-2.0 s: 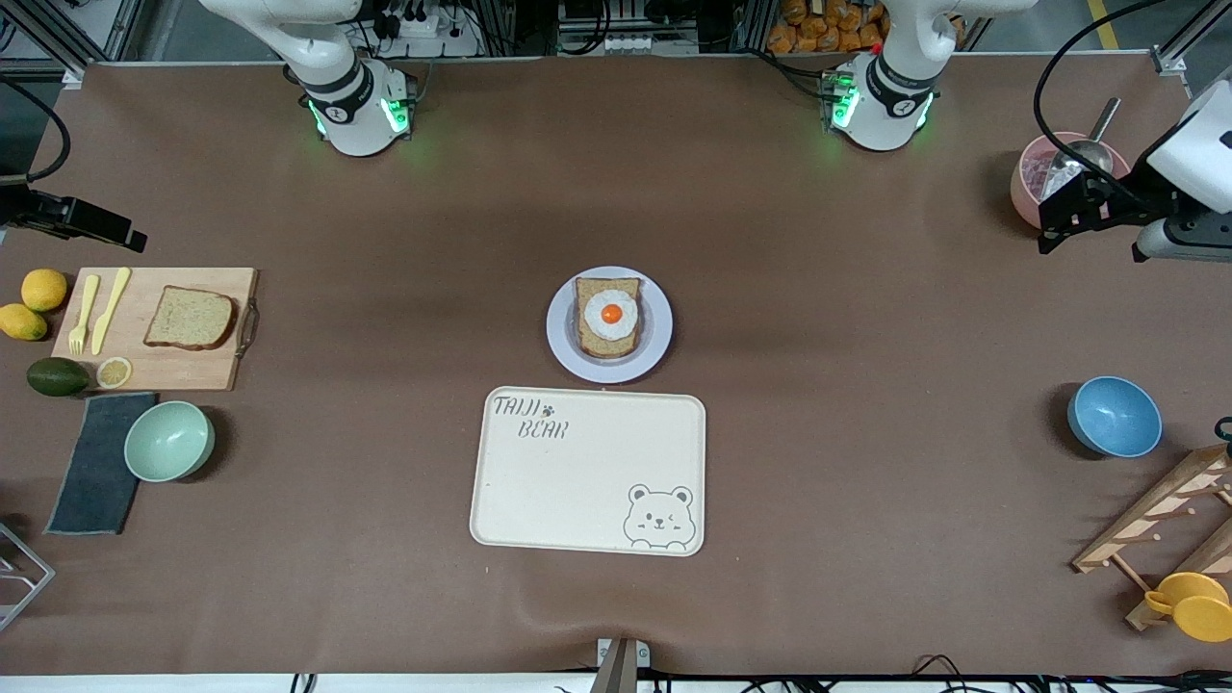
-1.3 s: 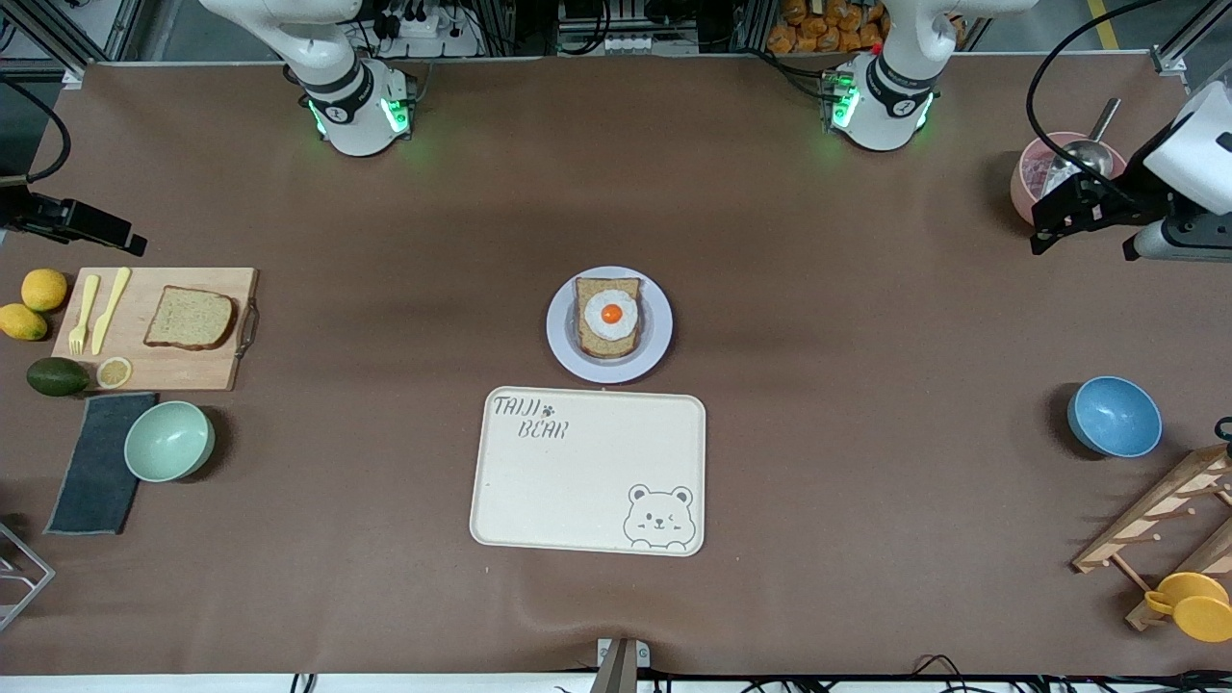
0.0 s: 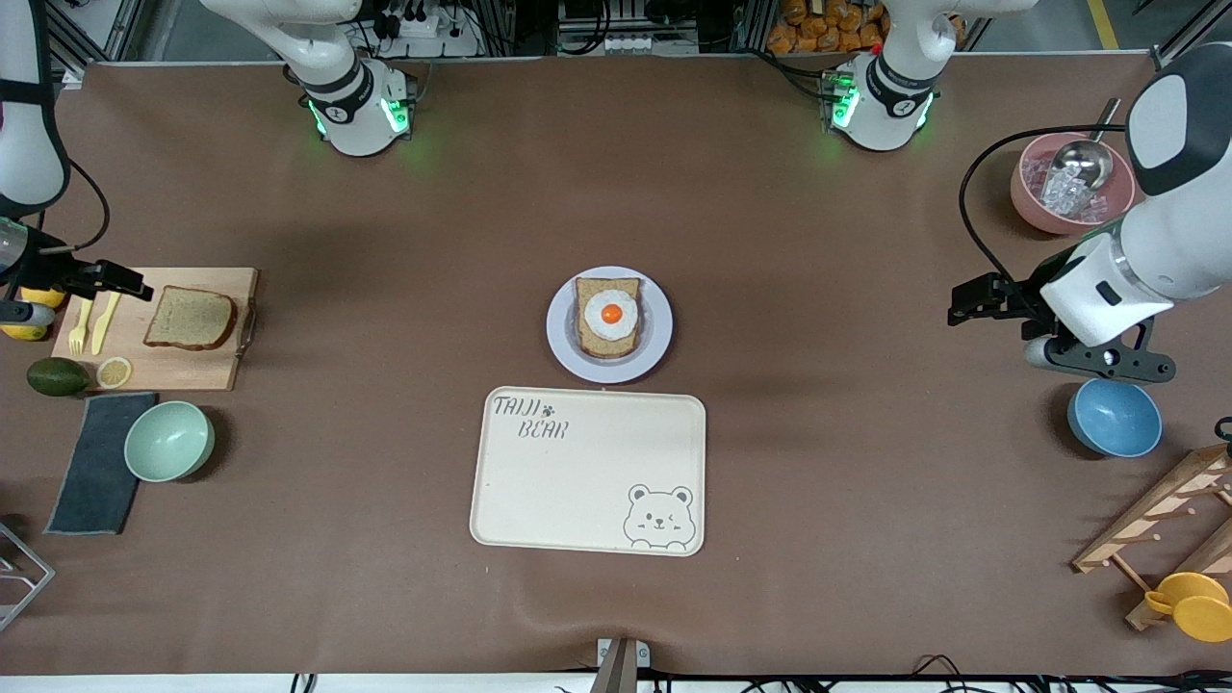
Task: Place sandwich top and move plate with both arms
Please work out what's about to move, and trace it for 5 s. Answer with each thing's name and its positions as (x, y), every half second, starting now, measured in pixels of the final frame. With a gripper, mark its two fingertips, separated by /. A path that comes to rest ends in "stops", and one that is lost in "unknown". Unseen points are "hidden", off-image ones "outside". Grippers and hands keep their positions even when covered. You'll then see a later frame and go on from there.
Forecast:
plain bread slice: (191, 318) (191, 318) (191, 318) (191, 318) (189, 319) (193, 321) (205, 323) (247, 331) (291, 340) (346, 345) (468, 337)
robot's left gripper: (951, 320)/(1019, 332) (954, 319)/(1022, 332) (954, 319)/(1022, 332) (956, 318)/(1024, 331) (955, 318)/(1023, 331) (949, 319)/(1017, 333) (948, 321)/(1015, 334) (947, 321)/(1014, 334) (945, 321)/(1012, 335) (939, 324)/(1005, 337) (916, 326)/(980, 340)
robot's right gripper: (95, 294)/(147, 295) (89, 288)/(139, 286) (117, 306)/(161, 301) (142, 314)/(178, 309) (159, 320)/(180, 317) (162, 320)/(170, 319) (169, 327)/(171, 326) (185, 326)/(186, 325) (214, 331)/(216, 331) (311, 353)/(312, 352) (443, 343)/(445, 343)

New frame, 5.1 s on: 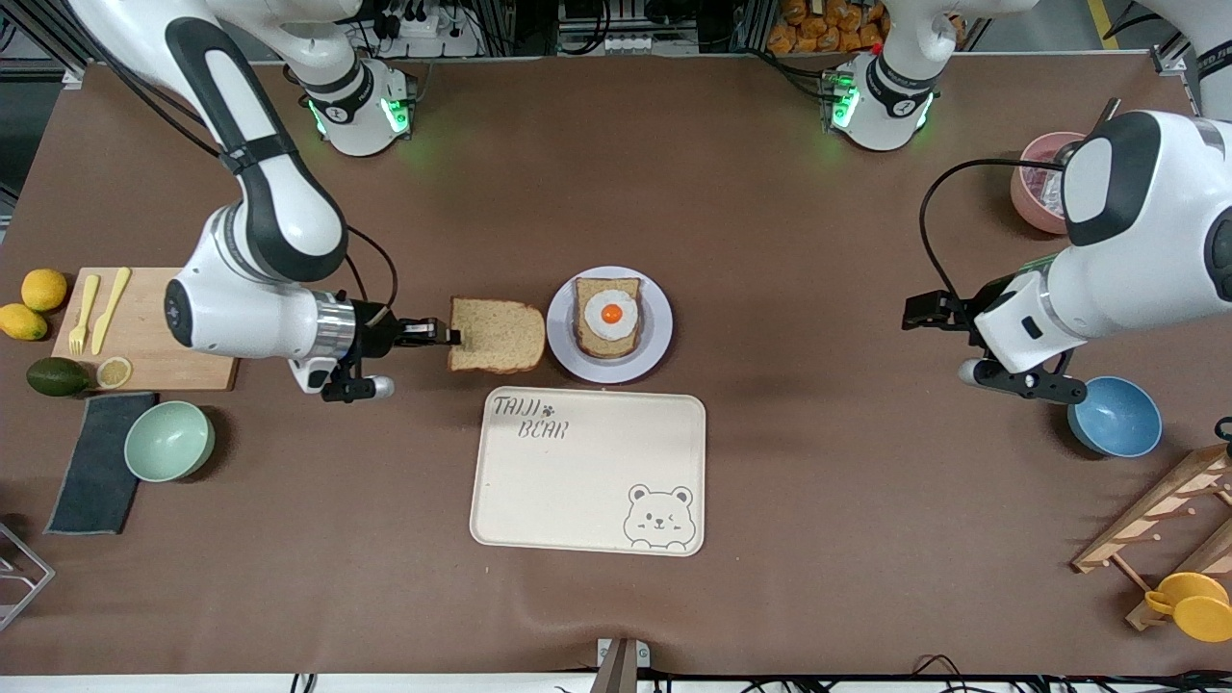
plain bread slice: (497, 335) (553, 330) (588, 322) (601, 318) (601, 320) (601, 320) (601, 320) (601, 320) (601, 319) (610, 318) (611, 327)
robot's left gripper: (907, 324)/(968, 338) (872, 312)/(923, 327) (826, 323)/(866, 334) (779, 330)/(813, 340) (702, 332)/(735, 338) (671, 319)/(703, 331) (664, 314)/(693, 331) (640, 312)/(669, 328) (641, 317)/(668, 333) (642, 320)/(652, 326) (647, 325)/(650, 326)
robot's right gripper: (455, 338)/(457, 338) (515, 332)/(517, 332) (554, 322)/(556, 322) (563, 315)/(569, 315) (524, 332)/(560, 337) (424, 351)/(458, 365) (278, 343)/(321, 352) (180, 315)/(230, 318) (93, 273)/(155, 275) (17, 225)/(94, 227) (7, 256)/(88, 259)

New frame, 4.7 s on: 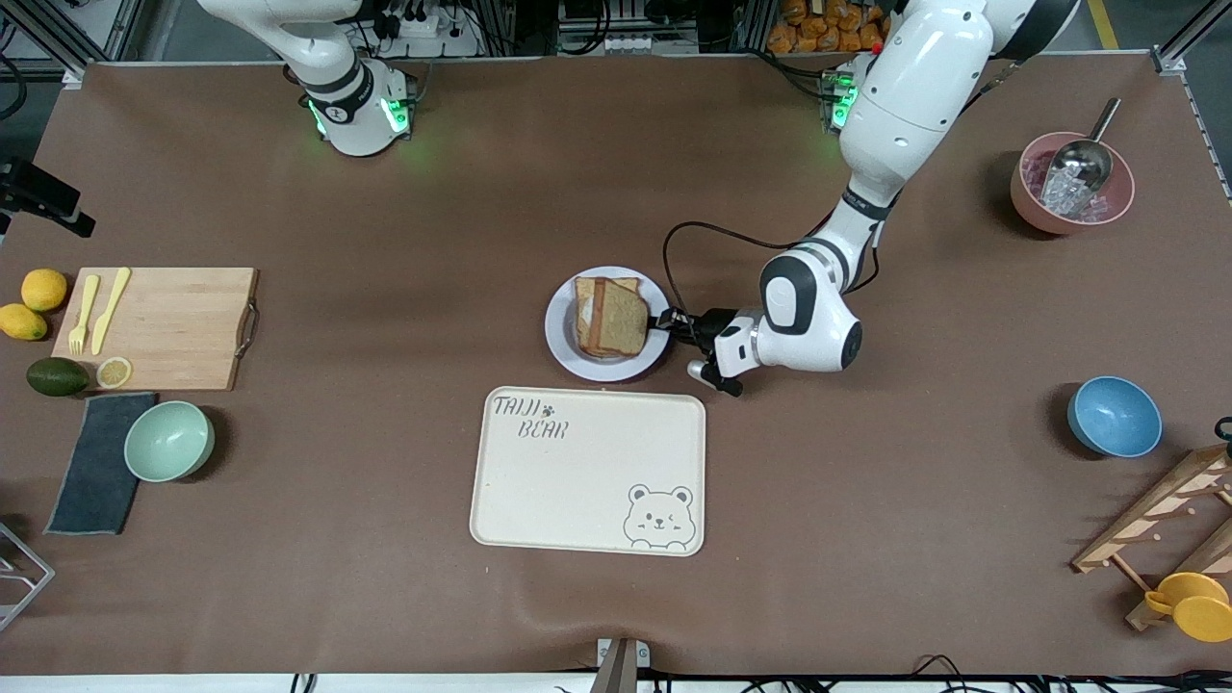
plain bread slice: (618, 318) (608, 331) (599, 347) (591, 364) (589, 401) (593, 449) (585, 470) (581, 483) stops
round white plate: (608, 323) (611, 330) (606, 342) (597, 357) (595, 392) (598, 438) (591, 459) (587, 471) stops
toast with fried egg: (608, 318) (610, 325) (603, 334) (593, 347) (589, 378) (591, 422) (582, 442) (577, 453) stops
robot's left gripper: (645, 323)/(650, 325) (648, 327)/(651, 329) (641, 333)/(644, 335) (639, 352)/(641, 354) (638, 382)/(641, 383) (640, 420)/(642, 420) (633, 443)/(635, 443) (624, 447)/(626, 447) (621, 452)/(635, 450) (633, 469)/(657, 463) (655, 462)/(681, 460)
robot's right gripper: (9, 228)/(88, 230) (6, 259)/(87, 262) (0, 254)/(82, 257) outside/(80, 253) outside/(81, 254) (6, 253)/(87, 256) (15, 253)/(94, 256) stops

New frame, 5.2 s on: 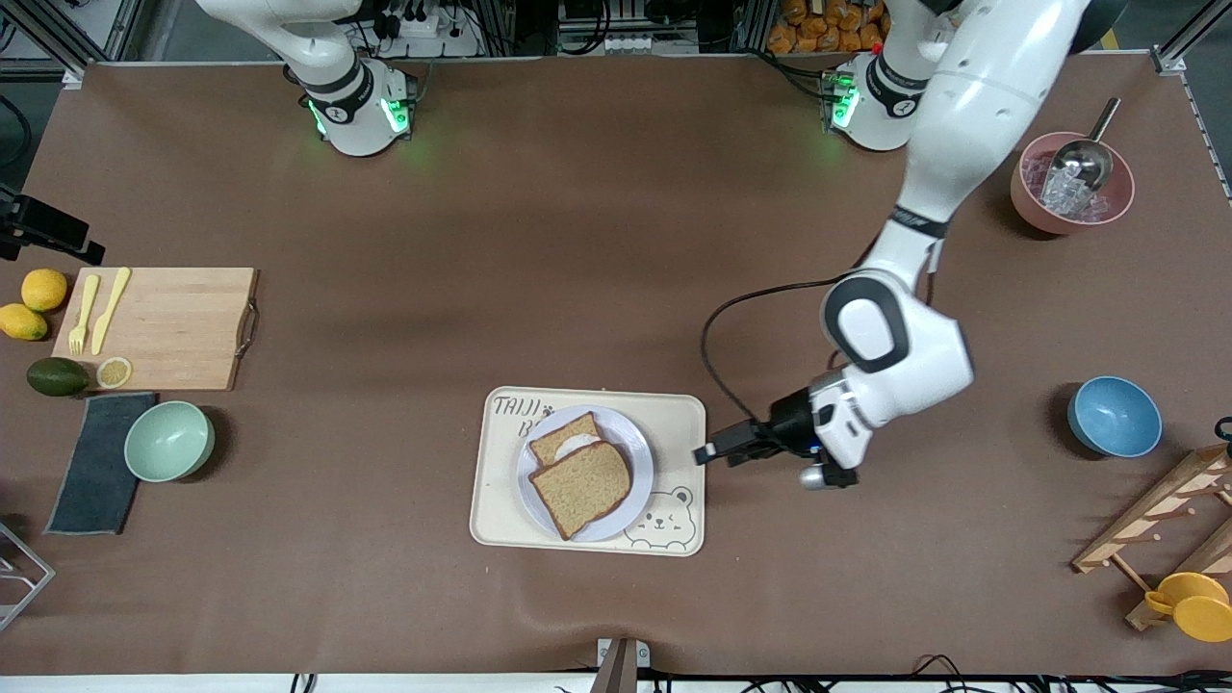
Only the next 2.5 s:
robot's left gripper: (698, 461)/(728, 462) (817, 427)/(853, 435) (897, 365)/(952, 372) (959, 317)/(1023, 324) (999, 279)/(1072, 289) (1000, 252)/(1084, 263)

